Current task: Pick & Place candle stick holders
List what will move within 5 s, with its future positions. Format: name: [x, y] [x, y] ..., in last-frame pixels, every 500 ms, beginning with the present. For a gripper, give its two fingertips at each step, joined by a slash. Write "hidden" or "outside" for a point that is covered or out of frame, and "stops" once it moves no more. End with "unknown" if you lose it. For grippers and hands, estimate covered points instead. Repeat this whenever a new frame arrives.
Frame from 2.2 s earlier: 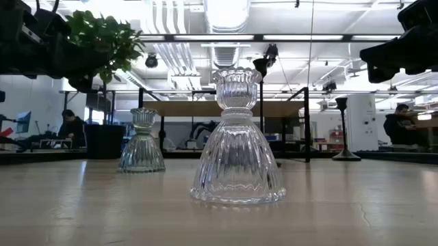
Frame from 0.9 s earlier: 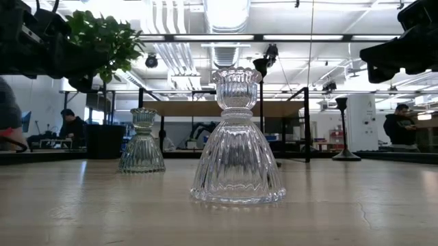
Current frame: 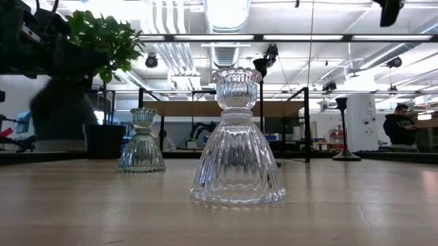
robot's right gripper: outside outside [300, 28]/[300, 28] [292, 58]/[292, 58] [288, 81]/[290, 82] [304, 90]/[315, 94] [337, 32]/[340, 44] [429, 29]/[419, 56] outside outside outside

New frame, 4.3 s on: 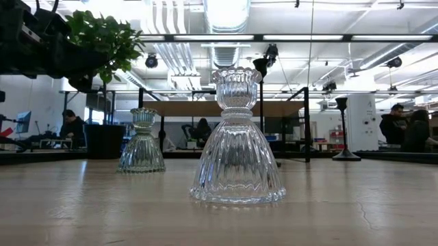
amber glass candlestick holder: hidden hidden hidden hidden hidden [435, 160] [425, 115] [404, 91] [366, 62] [334, 42] [310, 34]
robot's right gripper: outside outside outside outside outside outside [423, 111]/[427, 116] [390, 74]/[394, 81] [348, 40]/[352, 47] [325, 34]/[330, 40] [306, 29]/[310, 35]

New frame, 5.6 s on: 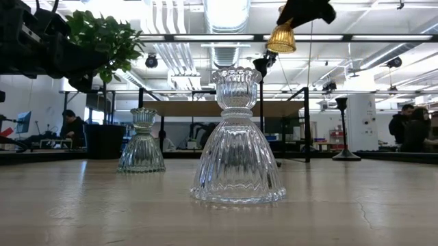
amber glass candlestick holder: [282, 31] [270, 48] [260, 64] [258, 77] [256, 88] [255, 91] stops
robot's right gripper: [278, 26]/[282, 30] [259, 45]/[263, 48] [253, 66]/[257, 68] [252, 83]/[256, 84] [251, 94]/[255, 96] [251, 95]/[255, 96] [249, 94]/[256, 97] [248, 93]/[259, 98] [257, 79]/[268, 85] [285, 42]/[293, 52] outside

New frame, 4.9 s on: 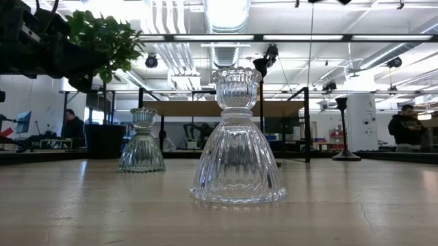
clear glass candlestick holder: [238, 137] [238, 137] [238, 137] [238, 137] [238, 137] [238, 137] [238, 137] [224, 126] [224, 126] [253, 96] [228, 10]
robot's right gripper: outside/[307, 2] outside outside [360, 53]/[349, 70] [308, 99]/[314, 117] [248, 106]/[259, 126] [219, 119]/[235, 138] [208, 119]/[217, 130] [207, 118]/[215, 127] [232, 75]/[236, 85] outside/[229, 2]

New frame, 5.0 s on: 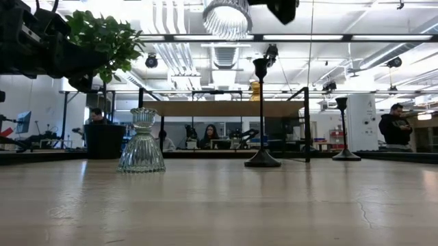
clear glass candlestick holder: [228, 10] [232, 14] [217, 48] [219, 74] [222, 87] [222, 88] [219, 88] [222, 76] [226, 75] [226, 81] [225, 88]
robot's right gripper: outside/[229, 2] [230, 5]/[233, 12] [211, 43]/[214, 46] [212, 73]/[216, 75] [214, 85]/[218, 87] [215, 86]/[219, 88] [214, 85]/[219, 87] [215, 72]/[221, 74] [222, 74]/[229, 76] [221, 82]/[228, 83] [220, 88]/[227, 89]

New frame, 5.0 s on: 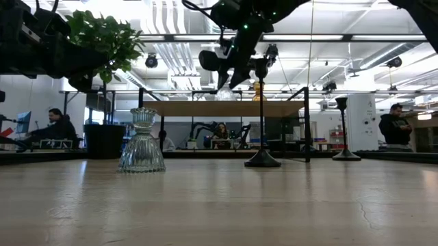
robot's right gripper: [220, 88]/[227, 89] [219, 89]/[226, 90] [218, 90]/[225, 91] [219, 90]/[225, 91] [217, 90]/[228, 91] [212, 88]/[227, 90] [216, 87]/[234, 89] [244, 41]/[257, 48] outside/[296, 7] [323, 27]/[323, 27] [315, 53]/[315, 53]

